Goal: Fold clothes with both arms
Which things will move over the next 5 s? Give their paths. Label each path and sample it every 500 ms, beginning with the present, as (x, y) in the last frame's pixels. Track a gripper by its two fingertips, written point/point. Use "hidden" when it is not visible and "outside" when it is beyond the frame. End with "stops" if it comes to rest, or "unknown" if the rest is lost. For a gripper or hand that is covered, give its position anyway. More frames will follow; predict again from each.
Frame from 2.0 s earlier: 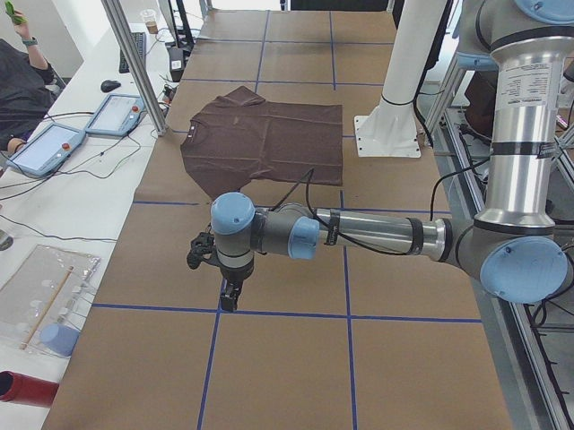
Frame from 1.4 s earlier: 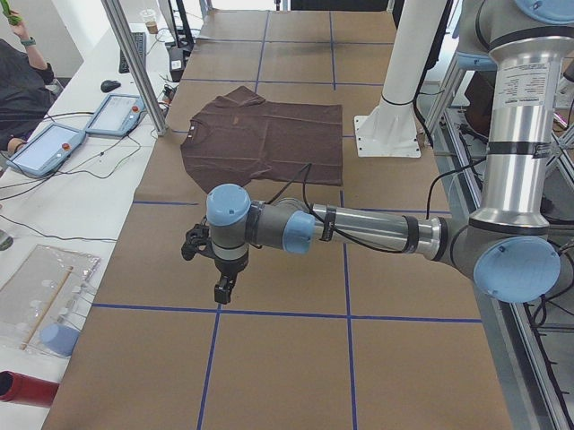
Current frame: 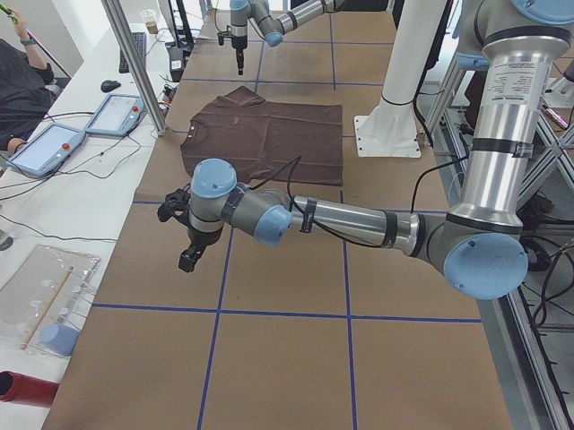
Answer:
robot's left gripper: (190, 269)/(210, 244) (189, 268)/(209, 243) (188, 265)/(208, 241) (187, 265)/(208, 240) (187, 263)/(207, 239) (185, 262)/(205, 238) (184, 261)/(204, 237) (182, 259)/(203, 235) (180, 257)/(201, 233) (179, 256)/(200, 232) (173, 240)/(191, 216)
robot's right gripper: (241, 77)/(240, 69) (242, 87)/(241, 78) (245, 92)/(244, 83) (245, 93)/(244, 84) (245, 92)/(244, 85) (241, 90)/(241, 88) (235, 88)/(235, 88) (227, 99)/(227, 98) (225, 109)/(225, 108) (227, 113)/(226, 110) (236, 115)/(236, 105)

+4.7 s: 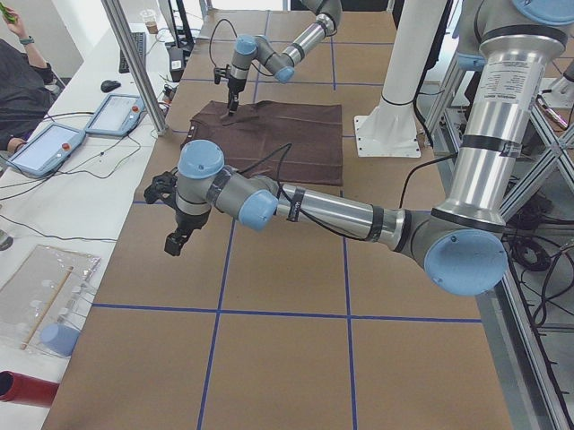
robot's left gripper: (176, 252)/(197, 229) (179, 221)/(193, 198) (195, 197)/(202, 176) (206, 199)/(208, 179) (212, 203)/(213, 185) (212, 206)/(213, 189) (212, 206)/(213, 190) (215, 207)/(216, 191) (215, 206)/(216, 194) (215, 200)/(216, 195) (216, 192)/(216, 192)
robot's right gripper: (230, 116)/(229, 109) (240, 104)/(243, 94) (248, 86)/(251, 76) stops

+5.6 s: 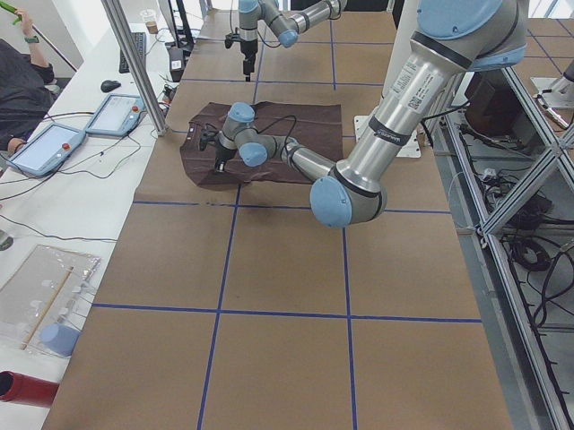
robot's left gripper: (216, 161)/(216, 160) (227, 147)/(227, 146) (232, 150)/(233, 137) (252, 150)/(255, 133) (268, 151)/(271, 133) stops
robot's right gripper: (249, 82)/(252, 73) (249, 82)/(253, 73) (250, 82)/(254, 73) (281, 88)/(284, 79) (322, 101)/(324, 91) (339, 107)/(341, 97) (335, 108)/(338, 98) (331, 110)/(334, 99) (334, 111)/(338, 101) (336, 109)/(337, 106) (336, 107)/(336, 107)

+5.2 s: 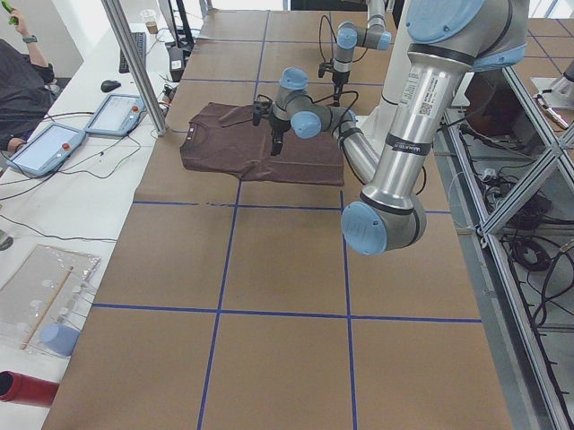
dark brown T-shirt: (263, 142) (263, 142) (264, 142) (264, 142) (264, 142) (264, 142) (268, 141) (276, 139) (279, 139) (275, 140) (270, 142)
robot's left gripper: (273, 155)/(274, 136) (313, 164)/(307, 146) (338, 177)/(329, 161) (342, 189)/(332, 173) (343, 190)/(334, 175) (339, 185)/(337, 181) (339, 178)/(339, 178) (350, 163)/(349, 162) (370, 147)/(369, 147) (351, 146)/(351, 145) (296, 146)/(296, 145)
robot's right gripper: (336, 106)/(336, 106) (334, 102)/(334, 101) (332, 101)/(332, 100) (332, 101)/(332, 100) (331, 100)/(331, 100) (330, 100)/(330, 100) (329, 99)/(329, 99) (335, 88)/(335, 88) (349, 77)/(349, 77) (323, 75)/(323, 75) (277, 78)/(277, 78)

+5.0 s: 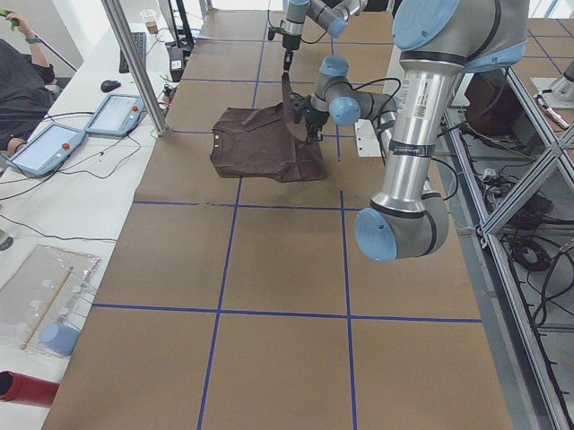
dark brown T-shirt: (270, 142) (259, 143) (256, 144) (254, 144) (254, 145) (254, 145) (254, 145) (254, 145) (257, 142) (266, 134) (276, 126)
robot's left gripper: (294, 146)/(294, 145) (252, 158)/(252, 158) (229, 173)/(229, 172) (223, 174)/(223, 173) (221, 170)/(221, 170) (221, 171)/(221, 167) (223, 169)/(221, 152) (226, 159)/(224, 141) (227, 154)/(226, 137) stops
robot's right gripper: (276, 78)/(276, 78) (247, 87)/(247, 87) (234, 92)/(234, 91) (227, 92)/(227, 92) (226, 92)/(226, 92) (226, 94)/(227, 92) (240, 93)/(244, 86) (272, 101)/(275, 94) (278, 108)/(280, 101) (281, 106)/(281, 105) (298, 97)/(298, 97)

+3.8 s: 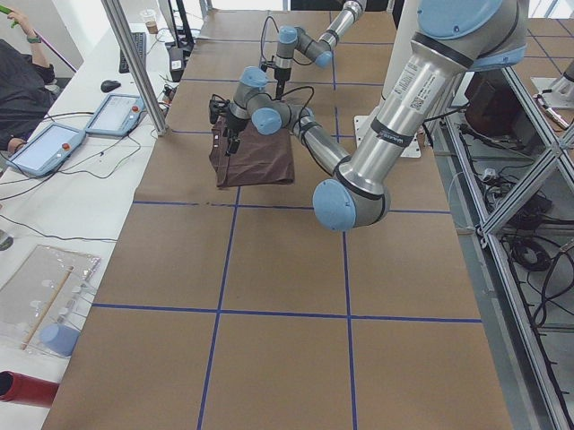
dark brown T-shirt: (254, 145) (263, 137) (272, 130) (281, 122) (297, 115) (302, 113) (301, 113) (301, 113) (301, 113) (301, 113) (295, 119)
robot's left gripper: (227, 156)/(225, 138) (227, 153)/(226, 135) (228, 152)/(226, 134) (231, 146)/(230, 128) (251, 141)/(248, 123) (303, 145)/(294, 129) (324, 151)/(314, 137) (321, 154)/(311, 142) (319, 153)/(312, 145) (316, 149)/(316, 148) (303, 151)/(303, 151)
robot's right gripper: (277, 106)/(279, 99) (280, 107)/(280, 105) (286, 102)/(286, 102) (323, 86)/(323, 86) (347, 77)/(346, 75) (324, 69)/(322, 65) (310, 67)/(309, 64) stops

